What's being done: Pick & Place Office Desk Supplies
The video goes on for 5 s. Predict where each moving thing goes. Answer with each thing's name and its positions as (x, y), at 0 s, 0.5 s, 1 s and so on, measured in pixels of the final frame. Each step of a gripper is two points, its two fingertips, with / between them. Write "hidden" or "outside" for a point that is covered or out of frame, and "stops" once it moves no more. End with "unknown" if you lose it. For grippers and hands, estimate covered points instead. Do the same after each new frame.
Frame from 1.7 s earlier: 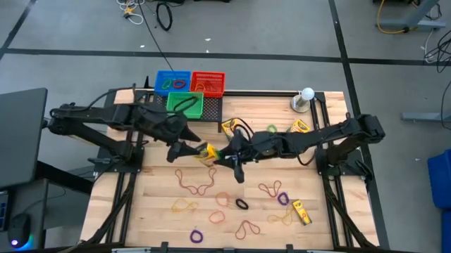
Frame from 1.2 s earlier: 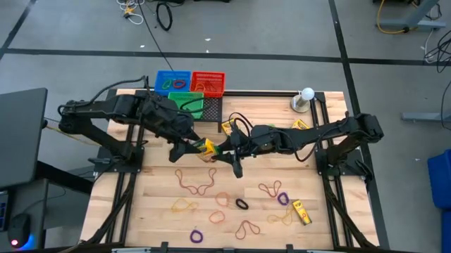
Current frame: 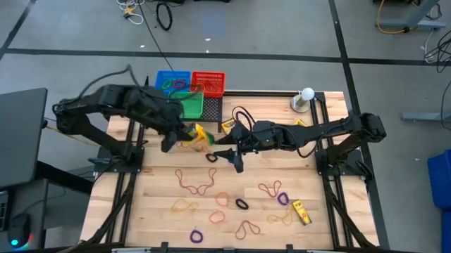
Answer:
yellow crayon box: (199, 135) (179, 114) (176, 101) stops
robot's left gripper: (192, 133)/(193, 137) (170, 107)/(175, 108) (175, 95)/(180, 96) (173, 93)/(178, 94) (173, 96)/(177, 97) (172, 100)/(177, 101) (172, 100)/(177, 100) (173, 98)/(178, 98) (173, 101)/(178, 101) (169, 99)/(178, 100) (165, 89)/(174, 92)
robot's right gripper: (214, 153)/(215, 143) (233, 148)/(233, 145) (234, 146)/(234, 146) (233, 146)/(233, 146) (232, 145)/(232, 145) stops

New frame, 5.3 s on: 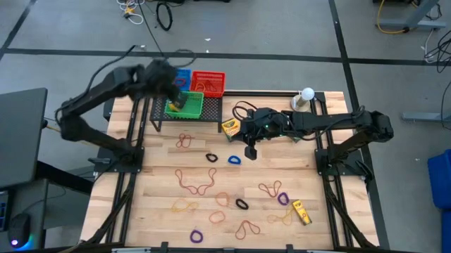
yellow rubber band: (276, 219) (276, 219) (276, 219) (276, 219) hidden hidden hidden (244, 199) hidden (240, 150) (236, 141)
robot's left gripper: (179, 90)/(181, 91) (202, 125)/(202, 125) (206, 156)/(206, 156) (205, 150)/(205, 150) (205, 150)/(205, 150) (205, 150)/(205, 150) (207, 150)/(207, 150) (212, 157)/(212, 157) (221, 153)/(220, 157) (231, 139)/(231, 144) (238, 131)/(239, 141)
robot's right gripper: (232, 138)/(232, 137) (240, 142)/(240, 142) (257, 168)/(257, 168) (276, 204)/(277, 198) (279, 221)/(279, 212) (280, 219)/(280, 216) (269, 222)/(269, 222) (255, 212)/(255, 212) (246, 189)/(246, 189) (246, 154)/(246, 154) (239, 140)/(239, 140)

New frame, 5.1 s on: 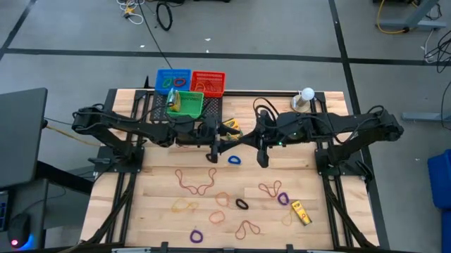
yellow rubber band: (235, 138) (233, 136) (224, 116) (214, 96) (209, 84) (209, 85) stops
robot's left gripper: (240, 131)/(240, 141) (240, 138)/(240, 138) (226, 137)/(226, 137) (214, 104)/(214, 104) (206, 68)/(206, 68) (211, 74)/(211, 74) (208, 75)/(211, 76) (203, 74)/(207, 77) (199, 74)/(203, 78) (212, 104)/(212, 105) (215, 115)/(215, 116)
robot's right gripper: (239, 141)/(239, 140) (239, 139)/(239, 139) (240, 135)/(241, 130) (241, 131)/(241, 130) (241, 131)/(241, 130) (239, 133)/(239, 133) (239, 132)/(239, 132) (238, 130)/(238, 129) (238, 130)/(239, 129) (242, 133)/(242, 133) (249, 130)/(249, 130)

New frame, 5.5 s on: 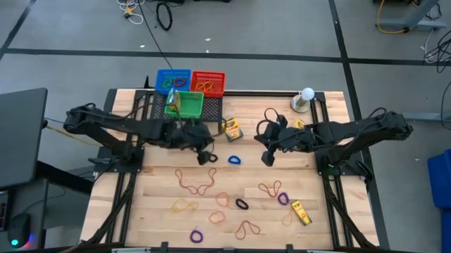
black hair tie: (211, 157) (211, 157) (211, 157) (211, 157) (211, 157) (211, 161) (211, 163) (211, 164) (212, 165) stops
robot's left gripper: (213, 140)/(213, 140) (202, 164)/(202, 164) (198, 173)/(198, 173) (201, 156)/(203, 158) (205, 151)/(210, 157) (208, 157)/(209, 158) (204, 161)/(205, 162) (211, 157)/(213, 164) (215, 159)/(215, 165) (219, 163)/(219, 164) (218, 159)/(218, 159)
robot's right gripper: (255, 138)/(255, 137) (255, 152)/(255, 152) (250, 161)/(251, 158) (242, 163)/(246, 157) (242, 162)/(246, 156) stops

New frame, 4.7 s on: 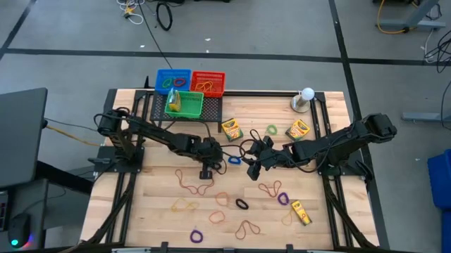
black hair tie: (215, 166) (215, 166) (215, 166) (215, 166) (215, 166) (215, 166) (214, 161) (213, 152) (204, 129) (192, 102) (180, 76)
robot's left gripper: (218, 163)/(218, 163) (218, 152)/(218, 152) (203, 99)/(204, 99) (200, 106)/(200, 106) (211, 153)/(212, 155) (219, 162)/(218, 167) (216, 161)/(216, 163) (216, 150)/(216, 151) (209, 101)/(210, 101) (179, 65)/(179, 65) (178, 69)/(179, 70)

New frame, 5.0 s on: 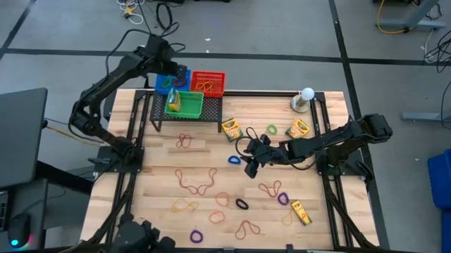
robot's left gripper: (178, 69)/(179, 70) (176, 74)/(178, 74) (171, 72)/(176, 74) (180, 79)/(181, 79) (206, 106)/(206, 106) (216, 134)/(216, 134) (214, 141)/(214, 142) (214, 148)/(214, 149) (216, 153)/(216, 153) stops
robot's right gripper: (240, 158)/(244, 152) (240, 157)/(244, 151) (240, 157)/(244, 151) (241, 156)/(244, 150) (243, 153)/(244, 152) (257, 152)/(257, 152) (273, 167)/(274, 167) (276, 195)/(277, 188) (271, 201)/(272, 195) (271, 199)/(271, 197) (269, 194)/(269, 194)

